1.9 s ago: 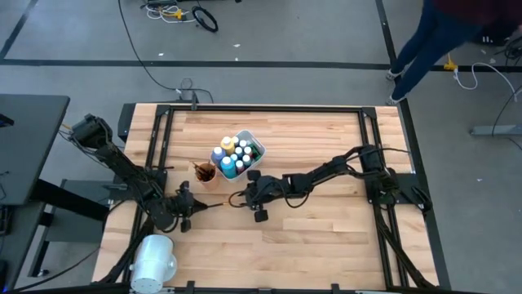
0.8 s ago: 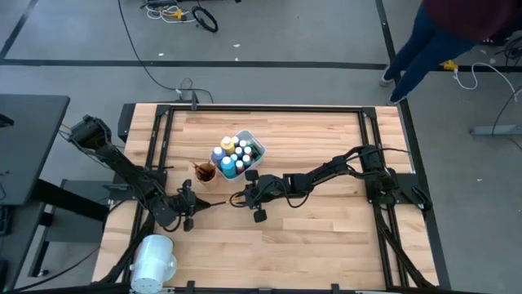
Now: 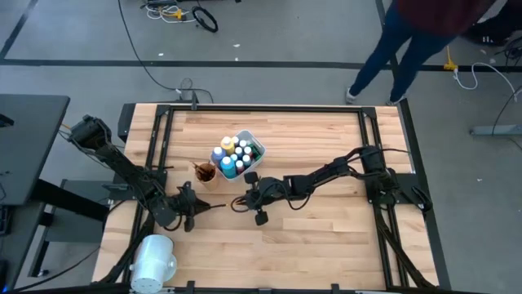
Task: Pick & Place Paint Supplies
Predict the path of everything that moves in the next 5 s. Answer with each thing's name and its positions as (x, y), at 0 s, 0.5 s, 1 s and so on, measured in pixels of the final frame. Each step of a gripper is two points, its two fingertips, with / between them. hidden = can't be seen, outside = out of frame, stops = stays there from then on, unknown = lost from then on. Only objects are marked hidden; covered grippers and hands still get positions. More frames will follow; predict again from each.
thin dark paintbrush: (228, 205) (223, 212) (232, 204) (235, 202) (235, 201) (235, 201) (232, 196) (225, 185) (216, 173) (207, 162) (208, 163)
robot's left gripper: (210, 206)/(210, 209) (222, 210)/(222, 218) (239, 201)/(239, 210) (245, 199)/(245, 208) (244, 198)/(244, 206) (242, 200)/(242, 202) (243, 199)/(244, 201) (243, 197)/(243, 199) (215, 159)/(216, 160) (210, 155)/(212, 156) (214, 159)/(216, 160)
robot's right gripper: (236, 204)/(236, 203) (246, 206)/(246, 206) (247, 203)/(247, 203) (249, 202)/(249, 201) (247, 201)/(247, 201) (247, 201)/(246, 201) (249, 197)/(248, 192) (264, 193)/(263, 187) stops

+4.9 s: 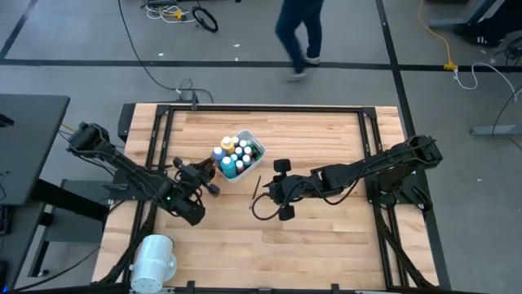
robot's left gripper: (213, 158)/(215, 159) (215, 158)/(217, 159) (216, 156)/(220, 160) (224, 157)/(228, 161) (225, 158)/(229, 162) (225, 162)/(228, 166) (225, 162)/(228, 167) (228, 168)/(231, 173) (230, 173)/(233, 178) stops
robot's right gripper: (264, 193)/(264, 187) (264, 193)/(264, 187) (264, 198)/(263, 192) (255, 215)/(252, 206) (251, 214)/(247, 205) (250, 212)/(248, 206) (250, 209)/(250, 208) (246, 209)/(246, 209) (254, 209)/(253, 206) (253, 212)/(248, 204) (254, 208)/(249, 202)

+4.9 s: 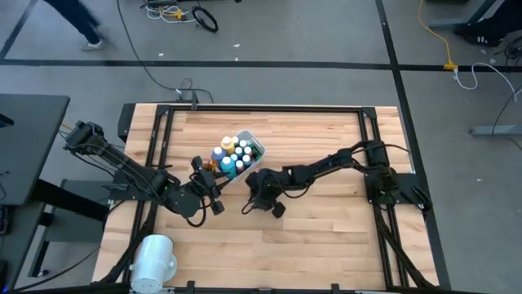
thin dark paintbrush: (251, 190) (251, 190) (251, 190) (250, 189) (249, 188) (244, 185) (242, 184) (243, 185) (247, 194) (251, 200) (254, 194)
robot's left gripper: (230, 173)/(233, 178) (230, 173)/(233, 178) (230, 173)/(233, 178) (231, 174)/(233, 180) (231, 176)/(233, 181) (232, 177)/(234, 183) (232, 178)/(234, 184) (232, 178)/(234, 184) (232, 179)/(234, 184) (232, 179)/(234, 184) (234, 194)/(234, 200)
robot's right gripper: (254, 208)/(249, 201) (252, 202)/(248, 197) (242, 195)/(239, 189) (250, 192)/(248, 186) (254, 197)/(252, 191) (241, 191)/(241, 184) (239, 187)/(239, 181) (242, 188)/(242, 187) (246, 199)/(246, 198) (248, 202)/(248, 201) (247, 197)/(247, 196)

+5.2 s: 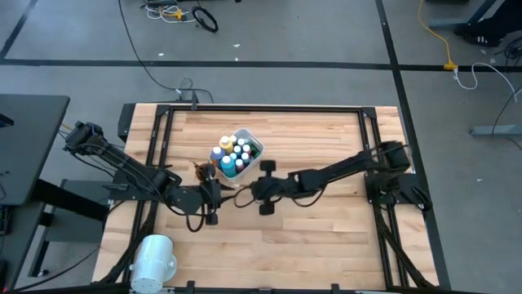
thin dark paintbrush: (255, 189) (268, 171) (265, 178) (263, 179) (263, 179) (263, 179) (262, 179) (247, 176) (209, 167) (196, 165) (205, 168)
robot's left gripper: (235, 191)/(235, 197) (233, 176)/(235, 182) (241, 177)/(243, 183) (247, 171)/(248, 177) (249, 173)/(250, 180) (249, 173)/(250, 179) (250, 176)/(250, 177) (243, 177)/(243, 177) (210, 168)/(210, 168) (192, 163)/(192, 163) (203, 176)/(204, 177)
robot's right gripper: (250, 188)/(250, 187) (272, 170)/(272, 170) (268, 179)/(269, 178) (268, 181)/(268, 180) stops

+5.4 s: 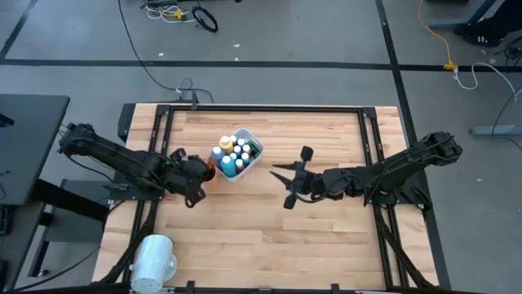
robot's left gripper: (203, 173)/(204, 175) (201, 142)/(203, 146) (197, 148)/(197, 149) (186, 151)/(186, 152) (194, 161)/(194, 161) (200, 169)/(200, 169) (202, 170)/(202, 171) (202, 175)/(202, 176) stops
robot's right gripper: (270, 172)/(272, 166) (296, 179)/(296, 172) (312, 182)/(311, 176) (324, 176)/(323, 170) (331, 176)/(330, 170) (328, 173)/(328, 167) (327, 168)/(327, 163) stops

